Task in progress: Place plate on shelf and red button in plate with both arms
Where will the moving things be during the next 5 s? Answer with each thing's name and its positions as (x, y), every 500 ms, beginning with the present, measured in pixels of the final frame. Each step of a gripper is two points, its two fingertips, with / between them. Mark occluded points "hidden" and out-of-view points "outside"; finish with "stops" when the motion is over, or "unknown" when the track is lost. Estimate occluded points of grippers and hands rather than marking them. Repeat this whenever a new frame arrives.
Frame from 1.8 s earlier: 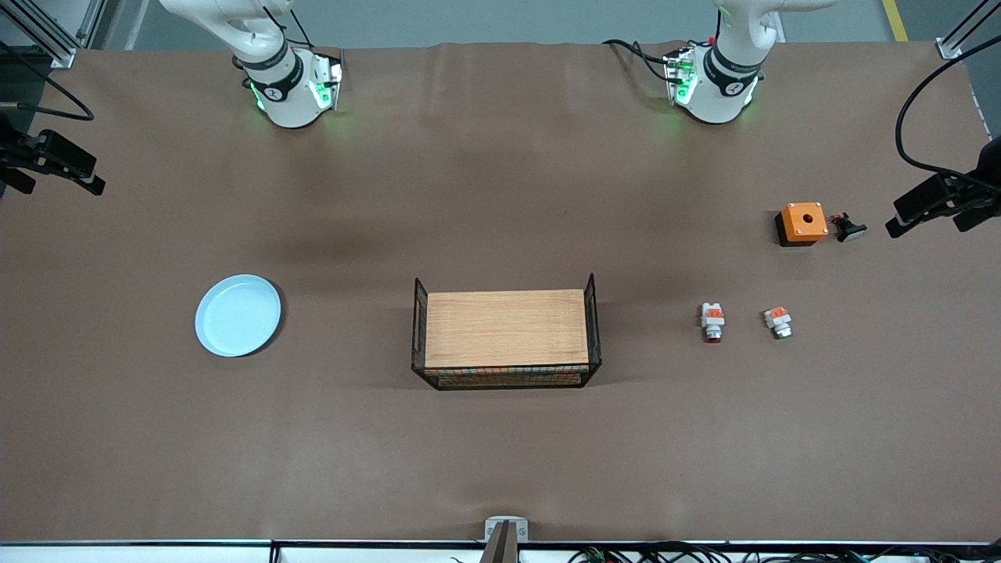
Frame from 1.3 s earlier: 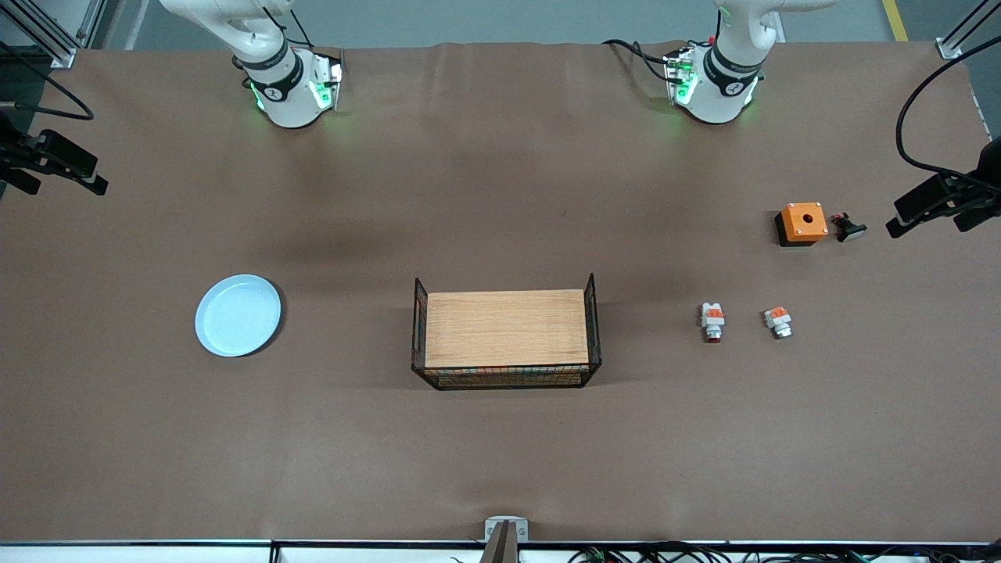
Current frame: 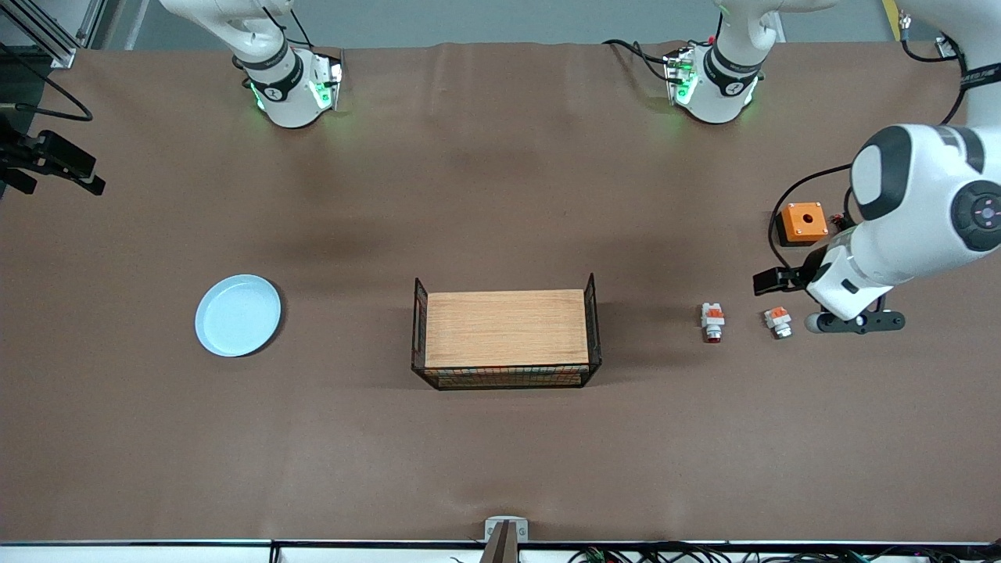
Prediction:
red push button: (712, 321) (712, 321) (712, 321) (712, 321) (712, 321) (712, 321) (712, 321) (713, 322) (725, 321) (759, 301) (763, 275)
robot's left gripper: (758, 291)/(806, 289) (718, 314)/(762, 314) (700, 323)/(741, 323) (695, 322)/(735, 322) (692, 322)/(731, 322) (694, 322)/(724, 323) (700, 323)/(717, 324) (700, 324)/(717, 324) (710, 325)/(729, 326) (744, 302)/(764, 302) (763, 265)/(786, 263)
robot's right gripper: (36, 188)/(100, 189) (37, 188)/(101, 189) (37, 187)/(100, 188) (15, 180)/(79, 184) (35, 202)/(95, 207) (47, 228)/(105, 232) (47, 241)/(103, 243) (54, 251)/(109, 256) (78, 246)/(130, 263) (80, 254)/(134, 265) (120, 296)/(169, 298)

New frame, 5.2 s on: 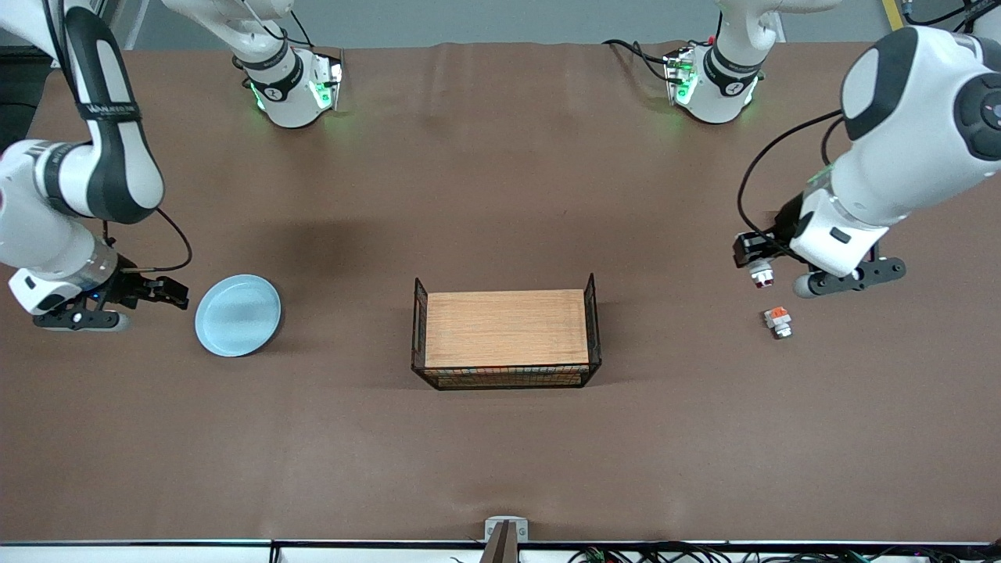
light blue plate: (238, 314) (238, 314) (238, 314) (238, 314) (232, 311) (221, 304) (210, 298) (276, 273) (338, 266) (392, 277) (447, 289)
red push button: (757, 264) (732, 260) (730, 262) (732, 262) (734, 263) (734, 263) (734, 263) (735, 263) (728, 259) (713, 251) (698, 243)
robot's left gripper: (739, 263)/(762, 258) (712, 260)/(734, 253) (712, 264)/(733, 256) (714, 264)/(735, 257) (714, 265)/(736, 257) (714, 264)/(735, 256) (714, 265)/(736, 257) (717, 265)/(738, 257) (718, 266)/(738, 257) (708, 264)/(727, 253) (683, 255)/(700, 241)
robot's right gripper: (134, 304)/(181, 304) (150, 315)/(193, 314) (173, 315)/(213, 313) (184, 316)/(220, 314) (197, 319)/(211, 318) (185, 320)/(186, 320) (161, 284)/(162, 284) (209, 231)/(210, 232) (326, 193)/(327, 194) (409, 207)/(409, 209) (465, 233)/(465, 234)

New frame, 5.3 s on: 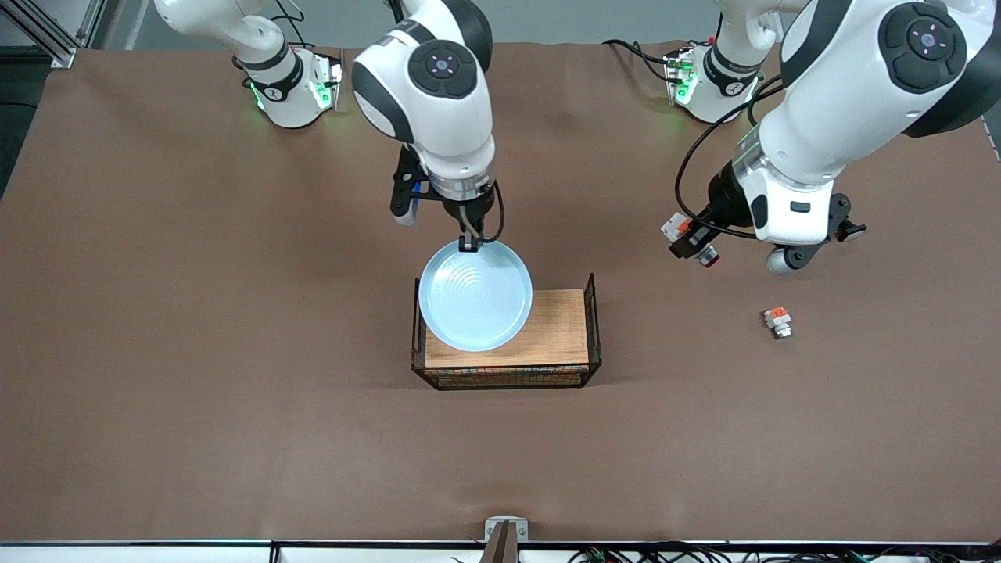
light blue plate: (475, 296) (492, 300) (499, 309) (501, 316) stops
red push button: (690, 239) (648, 239) (603, 261) (584, 274) (576, 282) (570, 289) (556, 293) (535, 292) (519, 297) (504, 302) (501, 312)
robot's left gripper: (676, 252)/(691, 236) (639, 249)/(651, 229) (588, 277)/(594, 256) (578, 288)/(582, 266) (570, 295)/(574, 273) (565, 305)/(569, 283) (551, 307)/(555, 286) (533, 301)/(536, 281) (517, 309)/(520, 288) (503, 312)/(506, 292) (498, 324)/(501, 306)
robot's right gripper: (477, 241)/(476, 242) (496, 247)/(496, 249) (504, 259)/(504, 260) (506, 267)/(505, 268) (506, 271)/(505, 275) (507, 258)/(503, 293) (489, 257)/(497, 300) (424, 252)/(452, 294) (303, 252)/(351, 284) (189, 261)/(247, 278) (82, 248)/(146, 254)

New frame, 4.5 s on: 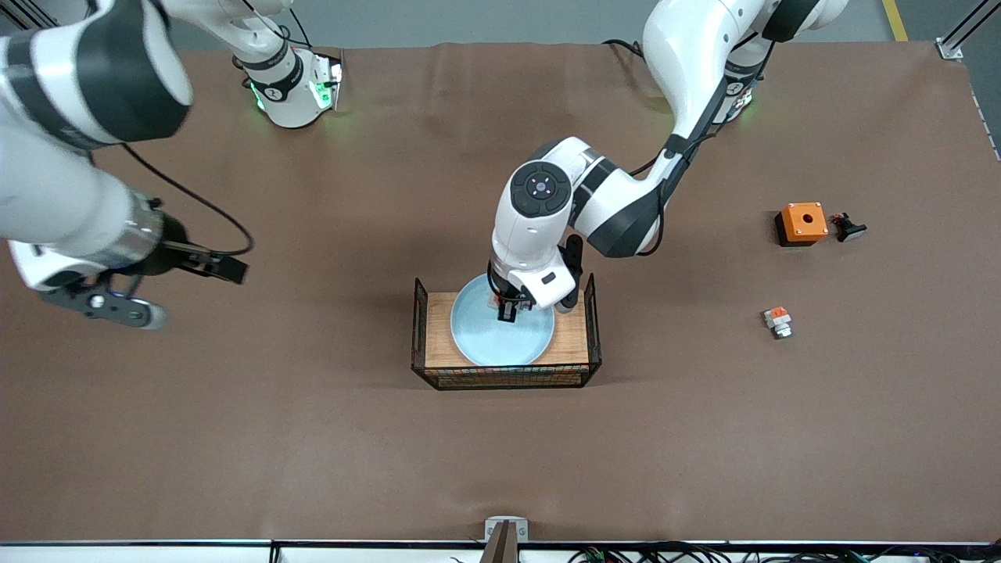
robot's left gripper: (503, 313)/(506, 294) (498, 325)/(501, 306) (500, 330)/(503, 310) (497, 342)/(503, 298) (568, 307)/(581, 257) (693, 275)/(724, 227) (799, 245)/(844, 208) (813, 226)/(862, 199) (839, 218)/(891, 198) (852, 215)/(906, 196) (860, 229)/(916, 211)
robot's right gripper: (177, 260)/(235, 276) (76, 247)/(140, 253) (58, 247)/(122, 251) (49, 244)/(112, 249) (41, 216)/(106, 220) (33, 209)/(98, 213) (31, 210)/(98, 212) (38, 202)/(105, 202) (38, 187)/(104, 187) stops

